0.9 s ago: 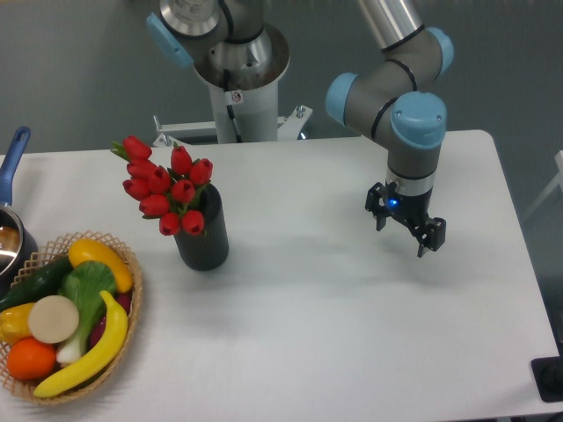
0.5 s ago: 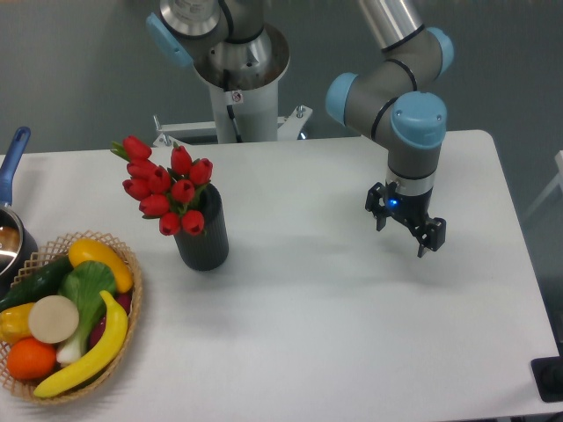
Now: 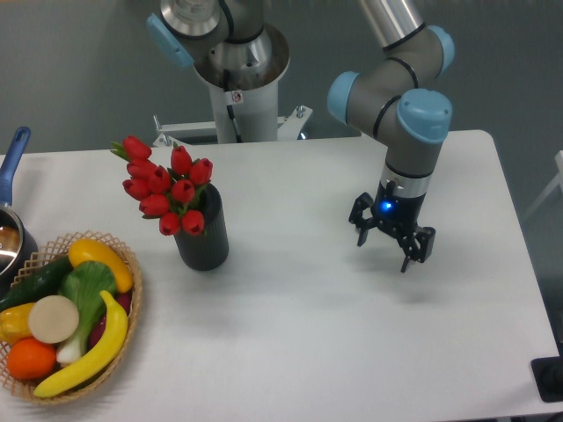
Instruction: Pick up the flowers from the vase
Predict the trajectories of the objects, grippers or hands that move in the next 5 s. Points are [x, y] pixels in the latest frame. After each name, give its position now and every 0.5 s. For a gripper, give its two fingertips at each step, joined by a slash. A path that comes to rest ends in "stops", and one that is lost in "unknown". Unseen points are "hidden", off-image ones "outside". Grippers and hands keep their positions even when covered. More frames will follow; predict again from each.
red tulip bouquet: [170, 189] [170, 189] [170, 189] [170, 189] [170, 189] [170, 189] [168, 189] [162, 188] [161, 185] [159, 161] [158, 139]
dark cylindrical vase: [201, 228] [201, 228] [201, 228] [201, 228] [201, 228] [201, 228] [200, 228] [196, 226] [186, 220] stops
gripper: [404, 267]/[364, 243] [355, 290]/[313, 264] [332, 280]/[285, 253] [286, 241]/[243, 212] [240, 197]/[200, 170] [215, 193]/[178, 163] [202, 207]/[167, 173] [177, 207]/[161, 189] [170, 197]/[168, 194] [167, 176]/[164, 173] [161, 157]/[157, 153]

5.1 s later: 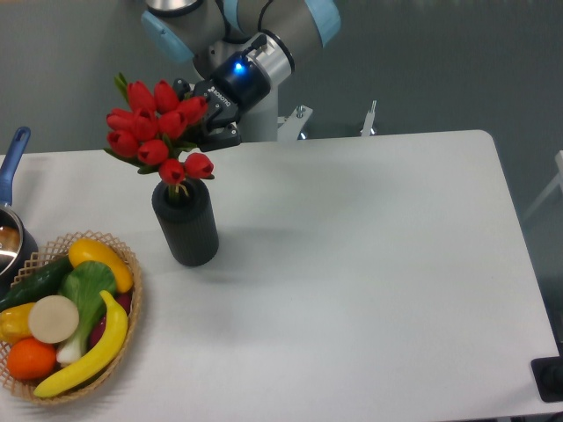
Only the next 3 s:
red tulip bouquet: [159, 134] [179, 117] [201, 105] [273, 93] [345, 176] [392, 246] [404, 289]
gripper: [162, 154]/[158, 150] [181, 140]/[176, 135] [193, 127]/[187, 121] [260, 116]/[253, 111] [340, 189]/[332, 186] [403, 247]/[396, 245] [407, 277]/[397, 274]

